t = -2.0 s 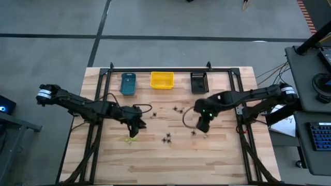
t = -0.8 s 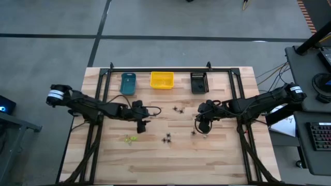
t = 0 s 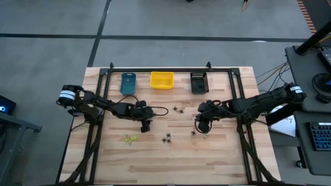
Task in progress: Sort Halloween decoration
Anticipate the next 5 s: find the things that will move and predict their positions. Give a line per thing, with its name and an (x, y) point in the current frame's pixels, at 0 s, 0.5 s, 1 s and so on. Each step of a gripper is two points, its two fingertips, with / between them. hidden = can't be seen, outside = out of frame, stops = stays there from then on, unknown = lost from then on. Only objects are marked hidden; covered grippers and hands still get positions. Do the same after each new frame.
robot's left gripper: (151, 115)/(152, 120) (150, 113)/(151, 118) (150, 115)/(151, 117) (151, 115)/(152, 117) (150, 113)/(150, 115) (138, 95)/(140, 96) (125, 80)/(127, 81) (127, 83)/(128, 84) (127, 85)/(128, 85) (125, 83)/(128, 84) (125, 80)/(129, 81)
robot's right gripper: (195, 120)/(196, 118) (195, 120)/(196, 118) (195, 119)/(195, 117) (195, 119)/(195, 117) (194, 119)/(195, 117) (193, 118)/(193, 116) (192, 118)/(193, 116) (192, 118)/(193, 116) (192, 118)/(193, 116) (192, 118)/(193, 116) (191, 114)/(192, 113)

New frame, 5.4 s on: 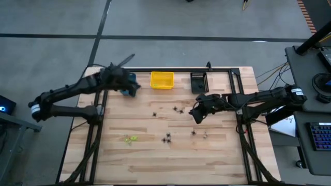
robot's left gripper: (138, 84)/(141, 87) (146, 107)/(147, 112) (148, 116)/(149, 121) (143, 127)/(144, 132) (145, 125)/(146, 130) (151, 120)/(152, 125) (153, 117)/(154, 120) (152, 114)/(153, 118) (153, 112)/(153, 117) (154, 114)/(154, 118) (154, 115)/(154, 115)
robot's right gripper: (189, 113)/(190, 112) (191, 116)/(192, 115) (197, 119)/(198, 118) (197, 119)/(198, 118) (198, 122)/(199, 121) (208, 130)/(210, 130) (209, 126)/(211, 125) (207, 125)/(209, 124) stops

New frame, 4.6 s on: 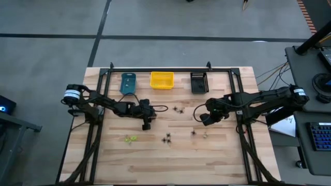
black toy spider: (155, 114) (156, 115) (159, 115) (162, 115) (164, 115) (164, 115) (164, 115) hidden hidden hidden hidden
robot's left gripper: (154, 114)/(154, 117) (154, 115)/(154, 115) (157, 114)/(157, 114) (160, 115)/(160, 115) (161, 115)/(161, 115) (161, 115)/(161, 115) (161, 114)/(161, 114) (159, 112)/(160, 114) (156, 113)/(158, 116) (156, 111)/(158, 113) (156, 110)/(158, 113)
robot's right gripper: (205, 124)/(206, 124) (205, 124)/(206, 124) (196, 121)/(197, 120) (182, 115)/(182, 113) (170, 118)/(170, 112) (163, 117)/(163, 113) (163, 115)/(163, 115) (172, 107)/(172, 107) (193, 82)/(193, 82) (198, 79)/(198, 79) (196, 79)/(199, 78)

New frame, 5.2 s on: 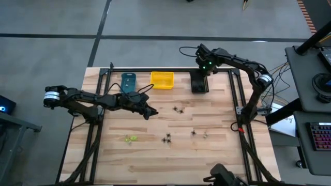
robot's left gripper: (156, 111)/(158, 112) (156, 114)/(158, 116) (150, 132)/(151, 133) (140, 148)/(142, 149) (146, 134)/(148, 135) (148, 117)/(149, 120) (147, 118)/(147, 119) (144, 109)/(144, 110) (142, 93)/(142, 93) (141, 84)/(142, 85) (141, 83)/(141, 84)
robot's right gripper: (196, 79)/(198, 78) (195, 87)/(196, 86) (198, 97)/(199, 96) (198, 99)/(199, 98) (186, 104)/(187, 102) (183, 103)/(183, 101) (179, 105)/(180, 104) (179, 108)/(180, 107) (178, 108)/(180, 108) (177, 110)/(180, 109) (177, 111)/(179, 110)

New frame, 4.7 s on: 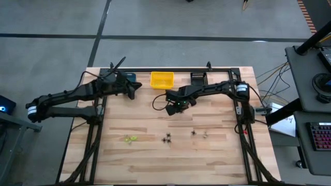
robot's left gripper: (141, 83)/(141, 84) (141, 83)/(141, 84) (141, 83)/(141, 84) (139, 75)/(140, 76) (128, 78)/(129, 79) (135, 87)/(136, 88) (141, 91)/(142, 92) (138, 90)/(138, 90) (126, 74)/(126, 74) (122, 72)/(122, 72) (122, 72)/(122, 72)
robot's right gripper: (177, 111)/(179, 110) (177, 111)/(179, 110) (177, 111)/(177, 111) (163, 104)/(163, 104) (162, 99)/(162, 99) (169, 99)/(169, 99) (171, 99)/(171, 99) (164, 98)/(164, 98) (146, 91)/(146, 91) (141, 89)/(141, 89) (140, 92)/(140, 92)

